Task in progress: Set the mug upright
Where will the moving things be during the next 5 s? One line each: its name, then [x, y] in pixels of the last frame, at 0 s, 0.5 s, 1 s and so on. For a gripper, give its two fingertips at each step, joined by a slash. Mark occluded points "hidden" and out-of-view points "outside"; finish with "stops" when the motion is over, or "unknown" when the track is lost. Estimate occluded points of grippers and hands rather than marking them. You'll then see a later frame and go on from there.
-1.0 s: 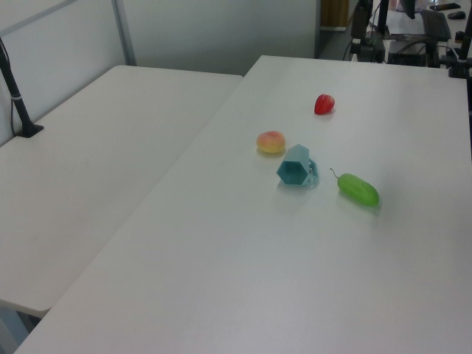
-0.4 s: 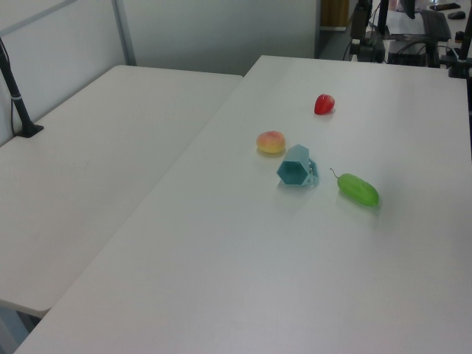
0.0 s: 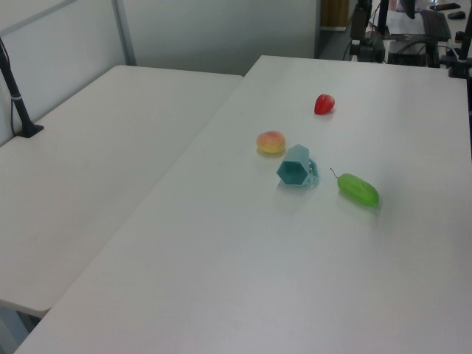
gripper: [358, 43]/[353, 55] [358, 44]/[353, 56] [353, 49]/[347, 62] [348, 55]/[337, 69] [341, 42]/[327, 57] [320, 75]/[302, 99] [295, 117]/[278, 143] [297, 140]/[284, 168] [301, 139]/[290, 168] [301, 146]/[297, 157] [300, 143]/[298, 148]

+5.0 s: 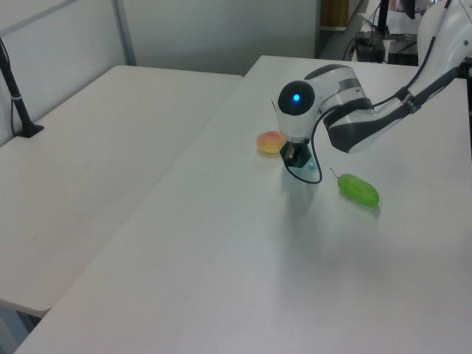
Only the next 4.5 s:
teal hexagonal mug: [299, 159] [295, 136] [313, 114] [330, 109] [336, 128] [336, 138] stops
gripper: [300, 143]/[298, 148] [298, 127]/[297, 130] [307, 107]/[305, 109] [329, 105]/[329, 106] [335, 127]/[335, 128] [334, 136]/[334, 137] [329, 129]/[330, 137] [331, 71]/[331, 85] [364, 36]/[355, 47] [379, 31]/[369, 41]

